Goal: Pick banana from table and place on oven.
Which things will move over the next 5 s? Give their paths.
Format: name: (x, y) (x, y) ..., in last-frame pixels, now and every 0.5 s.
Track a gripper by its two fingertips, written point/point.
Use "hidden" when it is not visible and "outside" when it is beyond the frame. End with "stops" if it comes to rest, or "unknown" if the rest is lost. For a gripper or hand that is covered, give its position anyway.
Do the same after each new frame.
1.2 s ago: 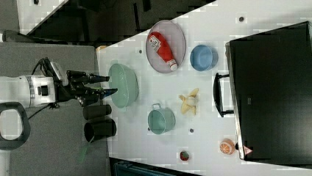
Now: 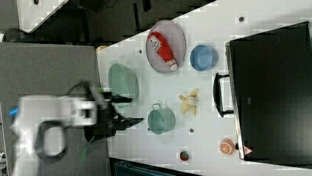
plush peeled banana: (190, 102) (190, 102) (190, 102) (190, 102) (191, 103) (183, 105) (162, 108) (172, 105) (185, 101) (209, 104) (244, 111)
black two-finger gripper: (133, 100)/(144, 119) (148, 98)/(160, 116) (164, 95)/(176, 112) (180, 93)/(191, 109) (185, 99)/(191, 108) (180, 103)/(183, 109) (158, 104)/(161, 111) (168, 101)/(171, 109) (180, 98)/(183, 107) (195, 95)/(202, 109) (213, 93)/(226, 113)

